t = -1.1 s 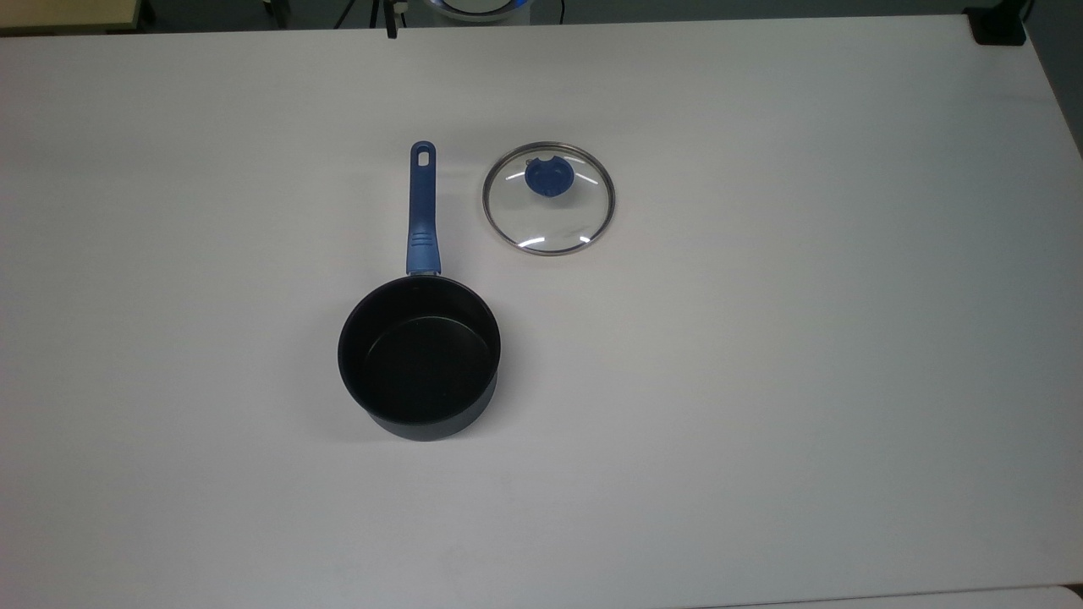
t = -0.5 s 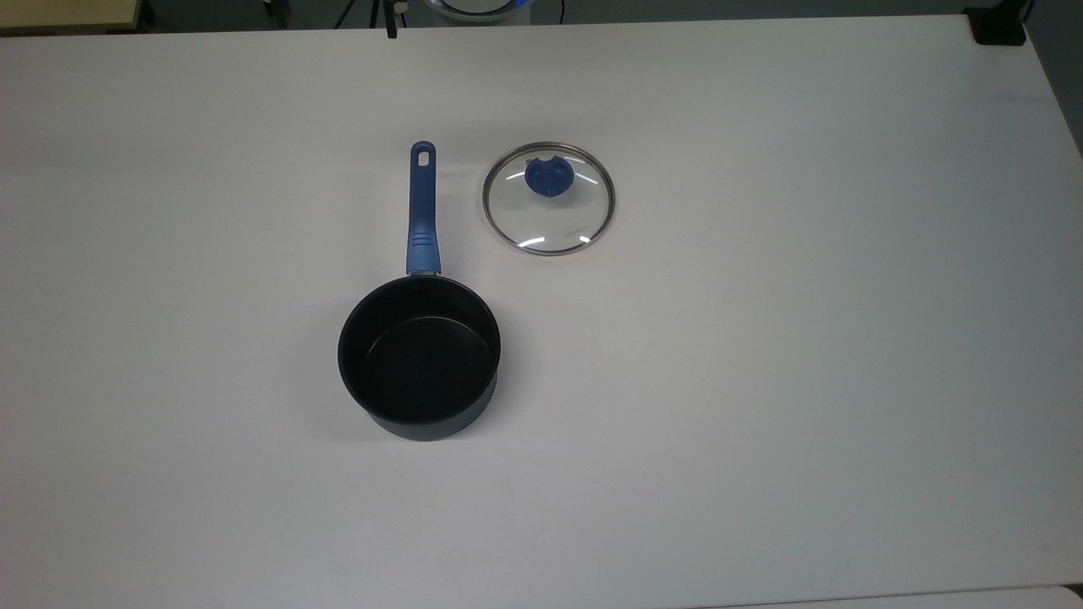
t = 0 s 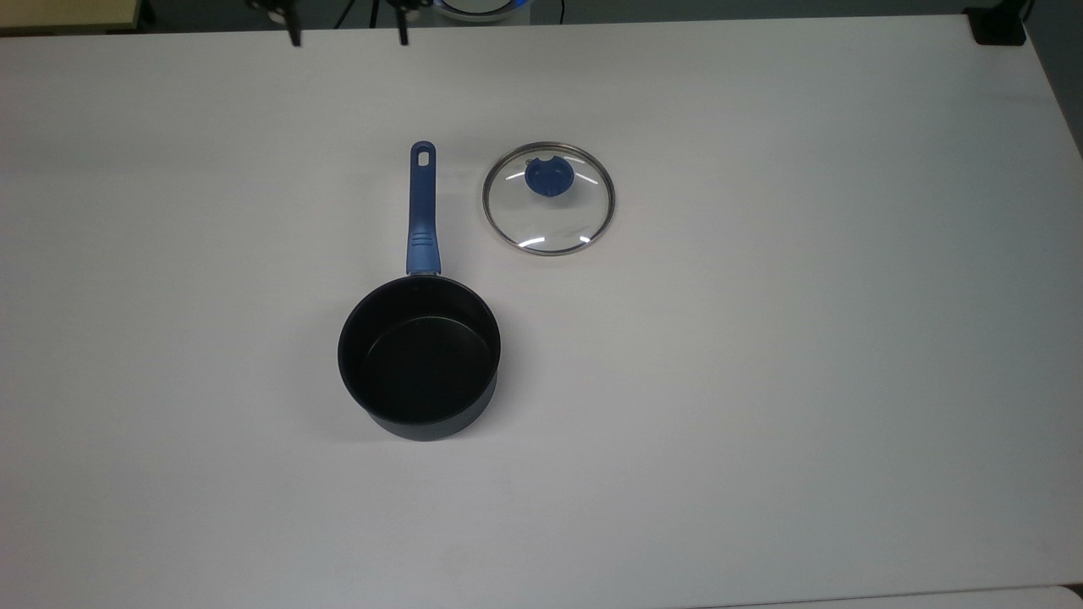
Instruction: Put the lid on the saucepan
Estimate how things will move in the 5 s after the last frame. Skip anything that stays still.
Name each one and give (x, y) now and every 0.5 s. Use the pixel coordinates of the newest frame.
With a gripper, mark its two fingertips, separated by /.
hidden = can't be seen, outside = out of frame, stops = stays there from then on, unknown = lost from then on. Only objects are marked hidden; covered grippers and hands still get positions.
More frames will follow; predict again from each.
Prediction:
glass lid with blue knob: (548, 198) (548, 198) (548, 198) (548, 198) (557, 194) (573, 174) (492, 189) (392, 273) (390, 336) (409, 346) (414, 352)
gripper: (305, 44)/(401, 43) (463, 85)/(544, 76) (496, 141)/(569, 132) (520, 171)/(589, 166) (529, 182)/(585, 178) (563, 156)/(610, 151) (489, 154)/(531, 156) (351, 270)/(391, 282) (380, 318)/(417, 332) (396, 323)/(435, 337) (386, 325)/(438, 345)

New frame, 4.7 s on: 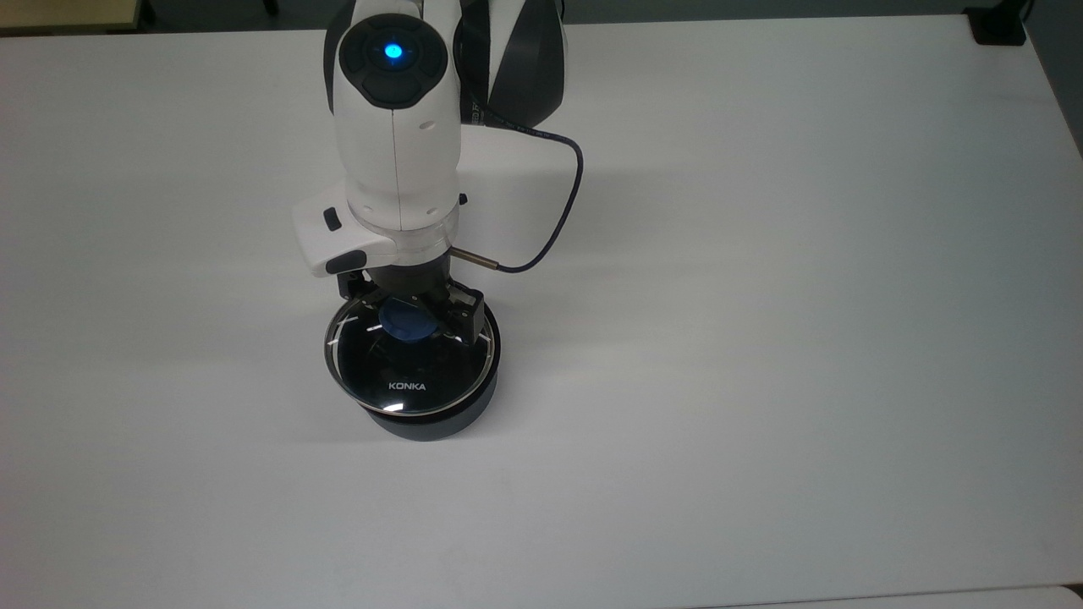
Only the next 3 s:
gripper: (394, 327)/(434, 343) (381, 321)/(444, 345) (367, 303)/(445, 334) (323, 132)/(407, 169) (328, 16)/(416, 44) (319, 24)/(413, 37) (318, 25)/(413, 36)

